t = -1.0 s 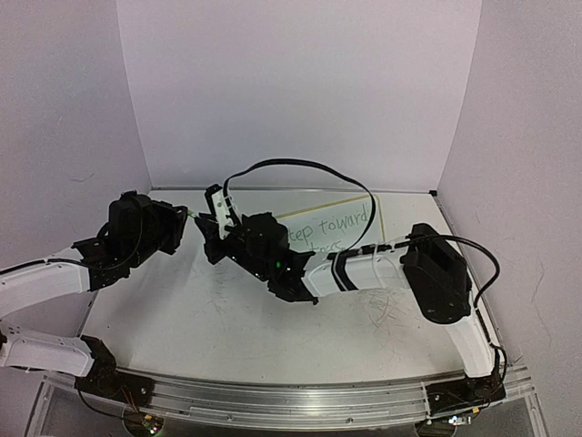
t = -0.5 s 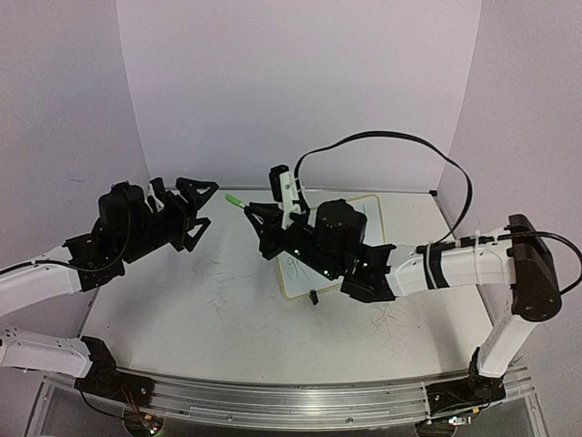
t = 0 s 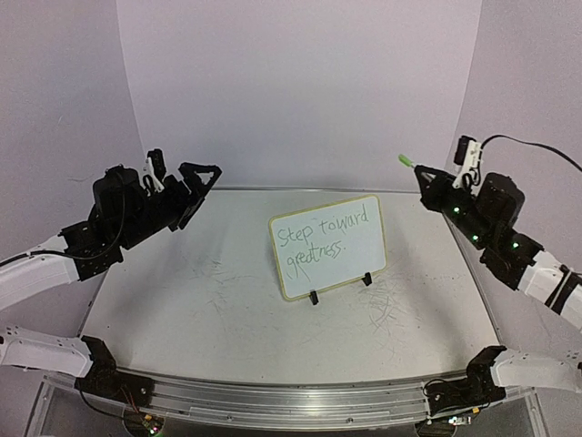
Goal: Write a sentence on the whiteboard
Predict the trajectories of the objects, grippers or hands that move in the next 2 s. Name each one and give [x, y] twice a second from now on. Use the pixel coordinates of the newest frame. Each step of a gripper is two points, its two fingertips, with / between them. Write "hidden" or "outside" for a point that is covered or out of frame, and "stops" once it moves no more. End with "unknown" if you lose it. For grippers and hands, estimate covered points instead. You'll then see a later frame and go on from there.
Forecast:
marker with green cap: [422, 171] [419, 213] [417, 258] [414, 270] [412, 280]
left gripper: [220, 170]/[202, 198] [226, 176]/[207, 200] [232, 182]/[212, 202] [226, 174]/[209, 196] [219, 165]/[205, 189]
right gripper: [415, 170]/[419, 166] [413, 213]/[416, 208] [411, 258]/[413, 254] [427, 256]/[428, 249] [445, 250]/[445, 241]

